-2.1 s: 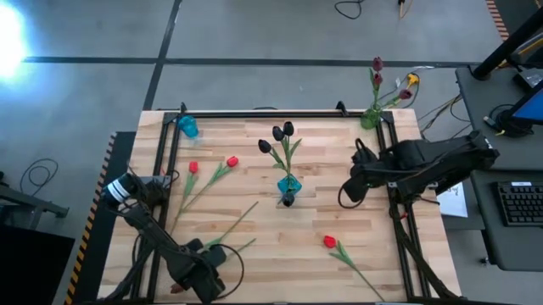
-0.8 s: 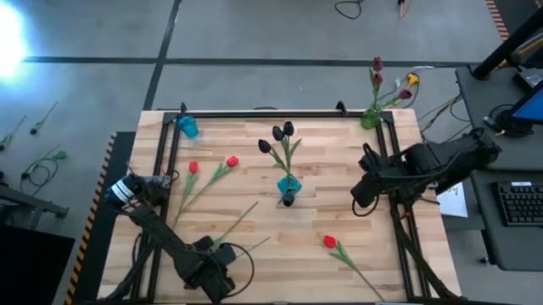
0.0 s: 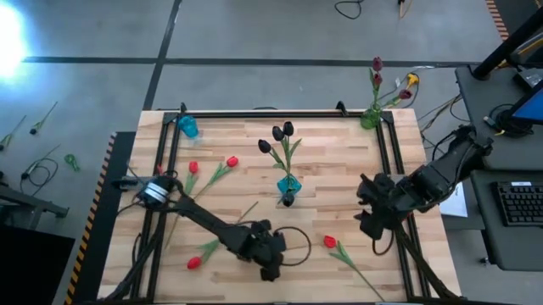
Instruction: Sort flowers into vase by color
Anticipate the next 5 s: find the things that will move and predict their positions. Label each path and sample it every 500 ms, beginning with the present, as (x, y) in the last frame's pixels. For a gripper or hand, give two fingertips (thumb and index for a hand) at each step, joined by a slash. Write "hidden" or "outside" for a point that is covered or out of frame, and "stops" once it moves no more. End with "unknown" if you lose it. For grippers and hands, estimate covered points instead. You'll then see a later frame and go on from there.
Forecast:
purple tulip: (265, 252) (279, 253) (282, 255) (282, 255) (282, 255) (282, 255) (282, 254) (290, 250) (311, 258) (336, 235) (330, 164)
robot's left gripper: (277, 251)/(277, 251) (279, 246)/(281, 252) (263, 254)/(265, 264) (233, 240)/(236, 249) (223, 241)/(227, 250) (223, 238)/(227, 245) (226, 236)/(231, 243) (221, 213)/(224, 218) (214, 194)/(217, 198) (215, 199)/(218, 203) (224, 201)/(226, 204)
robot's right gripper: (355, 217)/(359, 205) (346, 239)/(349, 226) (328, 263)/(330, 249) (305, 278)/(306, 259) (283, 273)/(285, 254) (274, 264)/(274, 249) (269, 263)/(268, 254) (273, 263)/(273, 263) (296, 257)/(296, 256) (319, 234)/(319, 234) (309, 164)/(309, 164)

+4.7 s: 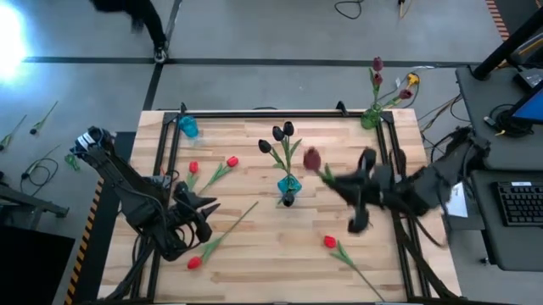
purple tulip: (344, 191) (321, 146) (377, 79) (385, 68) (378, 72) (362, 83) (349, 91) (337, 96) (331, 102) (323, 109) (321, 114)
green glass vase: (72, 162) (72, 162) (72, 162) (88, 134) (48, 99) (3, 88) hidden hidden hidden hidden hidden
black tulip: (42, 121) (42, 121) (42, 121) (42, 121) (42, 121) (42, 121) (42, 121) (42, 121) (34, 124) (8, 141) (23, 160)
black tulip: (10, 136) (10, 136) (10, 136) (10, 136) (10, 136) (10, 136) (10, 136) (10, 136) (10, 136) (11, 141) (22, 161)
hand on the left: outside (61, 59)/(59, 65) (71, 158)/(65, 162) (90, 129)/(86, 135) (54, 94)/(48, 100) (8, 80)/(3, 87) outside outside (35, 119)/(30, 123) (18, 137)/(12, 142) (31, 154)/(26, 159)
hand on the right: outside outside (112, 3)/(114, 8) (120, 2)/(119, 8) (117, 6)/(114, 14) (97, 12)/(94, 21) (69, 13)/(67, 22) (64, 17)/(62, 26) (91, 37)/(91, 45) (103, 65)/(102, 73) (98, 60)/(97, 67)
robot's left gripper: (217, 200)/(219, 204) (227, 189)/(230, 192) (224, 149)/(228, 150) (216, 136)/(220, 137) (209, 129)/(213, 130) (235, 103)/(240, 109) (300, 119)/(305, 134) (336, 115)/(339, 130) (337, 115)/(338, 118) (319, 123)/(319, 123) (317, 125)/(317, 125)
robot's right gripper: (323, 180)/(323, 180) (310, 136)/(310, 136) (375, 59)/(375, 59) (393, 44)/(393, 44) (373, 54)/(373, 54) (367, 73)/(367, 73) (352, 81)/(352, 81) (333, 85)/(333, 85) (330, 90)/(330, 90) (322, 105)/(321, 98) (325, 105)/(326, 94)

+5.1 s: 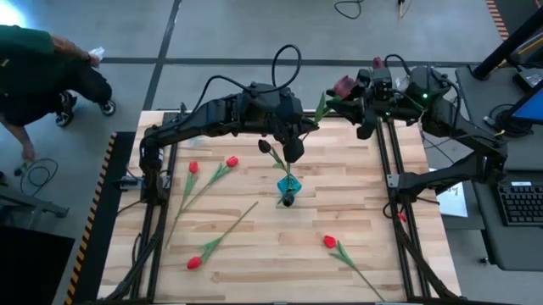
purple tulip: (321, 114) (320, 112) (362, 94) (389, 88) (391, 85) (386, 90) (382, 99) (379, 105) stops
hand on the right: (97, 58)/(96, 66) (55, 16)/(53, 25) (12, 15)/(9, 24) outside outside outside outside outside outside outside outside
robot's left gripper: (317, 125)/(317, 125) (316, 124)/(316, 125) (288, 110)/(292, 123) (261, 98)/(264, 114) (245, 110)/(246, 126) (240, 109)/(242, 125) (241, 109)/(243, 125) (241, 109)/(243, 125) (239, 110)/(242, 126) (239, 111)/(241, 127) (242, 119)/(244, 135)
robot's right gripper: (327, 102)/(327, 93) (328, 96)/(328, 96) (364, 82)/(364, 82) (391, 72)/(391, 72) (395, 64)/(395, 64) (390, 71)/(390, 71) (385, 84)/(385, 84) (382, 92)/(383, 92) (379, 90)/(388, 91) (376, 87)/(391, 87) (369, 89)/(387, 87)

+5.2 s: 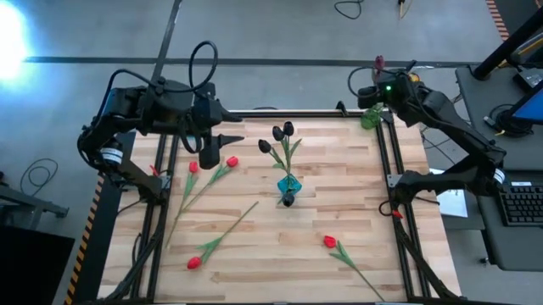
red tulip: (211, 181) (211, 181) (211, 181) (211, 181) (211, 181) (211, 181) (210, 181) (207, 183) (206, 185) (205, 188) (204, 191)
robot's left gripper: (242, 122)/(243, 137) (232, 127)/(236, 141) (218, 139)/(226, 148) (218, 172)/(225, 178) (213, 176)/(217, 180) (218, 169)/(224, 176) (223, 158)/(232, 163) (223, 166)/(228, 169) (223, 164)/(228, 167) (221, 172)/(226, 174) (220, 171)/(224, 174)
robot's right gripper: (371, 88)/(389, 86) (357, 80)/(370, 74) (344, 112)/(345, 98) (356, 163)/(349, 149) (352, 155)/(349, 142) (338, 158)/(337, 148) (339, 156)/(339, 148) (338, 155)/(339, 147) (337, 153)/(339, 145) (336, 148)/(339, 141) (333, 146)/(336, 141)

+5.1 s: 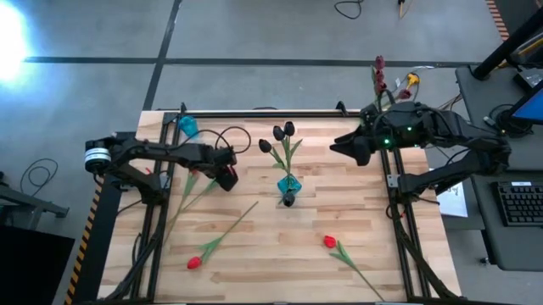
red tulip: (204, 191) (205, 195) (204, 152) (187, 103) (178, 81) (177, 82) (181, 90) (184, 96) (185, 100) (188, 105) (190, 103)
robot's left gripper: (220, 172)/(223, 176) (221, 177)/(221, 177) (216, 136)/(216, 136) (172, 77)/(172, 77) (165, 49)/(165, 49) (168, 56)/(168, 56) (172, 71)/(172, 71) (177, 86)/(183, 86) (176, 98)/(187, 99) (176, 103)/(190, 103) (171, 94)/(189, 97)
robot's right gripper: (330, 147)/(334, 141) (328, 145)/(333, 139) (337, 142)/(340, 134) (342, 140)/(344, 126) (353, 135)/(354, 123) (362, 124)/(364, 112) (366, 117)/(369, 105) (368, 118)/(370, 105) (366, 128)/(368, 115) (366, 135)/(368, 123) (355, 138)/(358, 127)

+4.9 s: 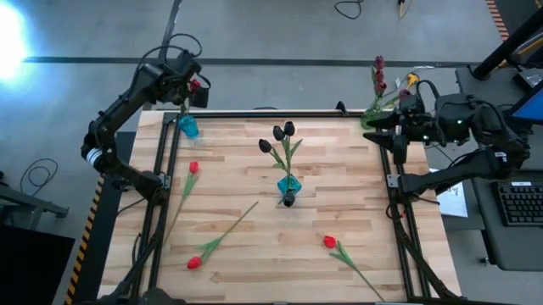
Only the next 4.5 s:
red tulip: (183, 199) (183, 199) (183, 199) (183, 199) (183, 199) (183, 199) (184, 197) (187, 177) (181, 117) (167, 92)
robot's left gripper: (175, 98)/(192, 101) (166, 89)/(184, 92) (161, 72)/(180, 73) (189, 80)/(200, 90) (188, 168)/(202, 176) (183, 177)/(195, 182) (187, 175)/(195, 179) (203, 165)/(203, 165) (177, 91)/(177, 91) (155, 64)/(155, 64)
robot's right gripper: (358, 137)/(361, 126) (348, 145)/(351, 134) (348, 145)/(351, 134) (347, 144)/(350, 133) (335, 142)/(339, 132) (327, 175)/(331, 166) (329, 174)/(333, 166) (331, 173)/(335, 165) (332, 172)/(335, 164) (332, 178)/(336, 170)

